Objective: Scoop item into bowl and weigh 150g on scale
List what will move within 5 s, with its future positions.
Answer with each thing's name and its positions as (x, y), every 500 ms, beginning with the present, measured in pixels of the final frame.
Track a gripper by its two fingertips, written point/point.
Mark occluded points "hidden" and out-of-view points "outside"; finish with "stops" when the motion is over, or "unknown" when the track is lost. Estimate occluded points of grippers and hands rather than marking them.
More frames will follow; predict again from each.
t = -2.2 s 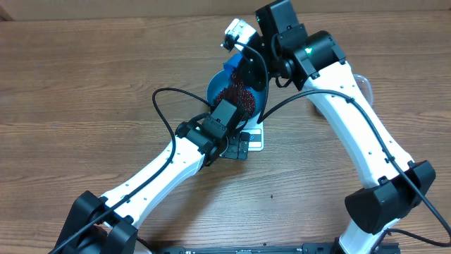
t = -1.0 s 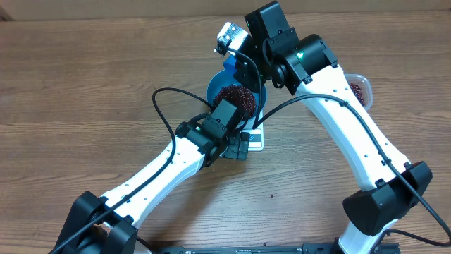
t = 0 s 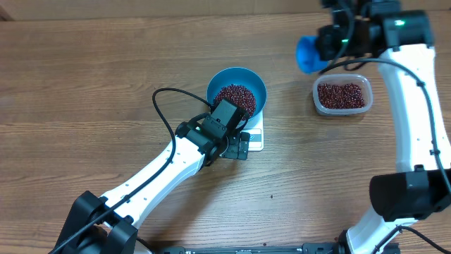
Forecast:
blue plastic scoop: (314, 53) (333, 67) (351, 82) (350, 88) (344, 92) (353, 91) stops
robot's right gripper: (318, 45)/(318, 45) (351, 48)/(351, 48) (354, 70)/(354, 70) (343, 85)/(343, 85) (336, 88)/(336, 88) (362, 86)/(362, 86) (367, 86)/(367, 86) stops

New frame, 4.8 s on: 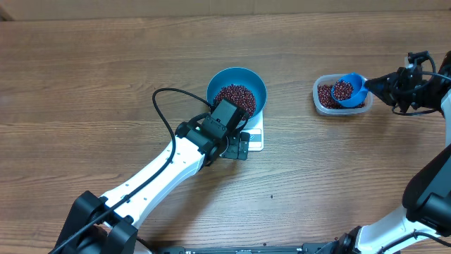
blue plastic scoop: (353, 89) (353, 89) (352, 89) (352, 90) (351, 90) (344, 77) (315, 54) (273, 65) (258, 71) (250, 73) (248, 72)
robot's left gripper: (209, 141)/(242, 145) (209, 141)/(242, 145) (208, 139)/(243, 143) (207, 131)/(243, 135) (201, 121)/(239, 125) (207, 130)/(242, 135) stops
robot's right gripper: (366, 85)/(366, 85) (366, 85)/(366, 85) (366, 85)/(366, 85) (365, 87)/(365, 87) (363, 86)/(363, 86) (359, 75)/(359, 75) (324, 50)/(324, 50) (279, 60)/(279, 60) (258, 67)/(258, 67) (249, 71)/(249, 71) (250, 70)/(250, 70)

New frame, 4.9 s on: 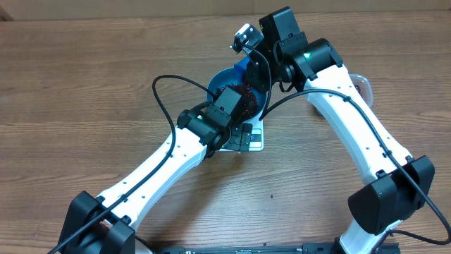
blue plastic scoop: (249, 72) (247, 72) (245, 71) (243, 68) (243, 68) (243, 68) (242, 68) (265, 62) (265, 65) (253, 67) (251, 67)
robot's right gripper: (250, 70)/(250, 70) (248, 69)/(248, 69) (246, 69)/(246, 69) (245, 67)/(245, 67) (245, 67)/(245, 67) (245, 67)/(245, 67) (245, 66)/(245, 66) (270, 55)/(270, 55) (273, 58)/(273, 58) (259, 60)/(259, 60) (253, 63)/(253, 63)

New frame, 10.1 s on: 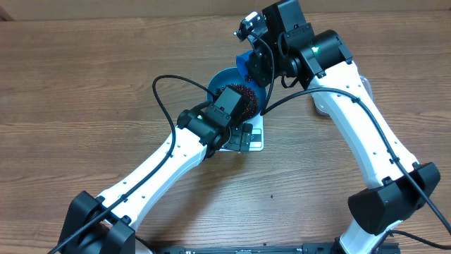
blue plastic scoop: (251, 66) (252, 70) (250, 66) (252, 70) (254, 80) (247, 71) (249, 66) (258, 59) (270, 56) (282, 56) (306, 62)
robot's right gripper: (253, 64)/(253, 64) (252, 63)/(252, 63) (251, 58)/(251, 58) (252, 70)/(252, 70) (250, 66)/(250, 66) (247, 55)/(247, 55) (252, 49)/(252, 49) (268, 40)/(268, 40) (276, 38)/(276, 38) (287, 39)/(287, 39) (308, 51)/(308, 51)

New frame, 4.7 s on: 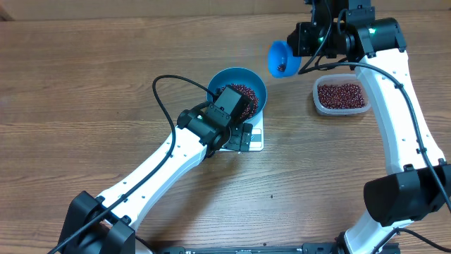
blue plastic scoop: (287, 56) (318, 66) (342, 78) (350, 84) (350, 91) (350, 100) stops
robot's left gripper: (209, 132)/(243, 137) (209, 132)/(243, 137) (209, 132)/(243, 137) (209, 132)/(244, 137) (210, 132)/(244, 137) (186, 77)/(224, 74) (146, 66)/(183, 55) stops
robot's right gripper: (292, 41)/(292, 41) (324, 52)/(324, 52) (352, 64)/(352, 64) (352, 69)/(353, 69) (342, 68)/(371, 74) (341, 57)/(375, 64) (331, 53)/(365, 61) (316, 51)/(340, 59) (293, 50)/(309, 53) (287, 46)/(302, 48) (280, 53)/(295, 54)

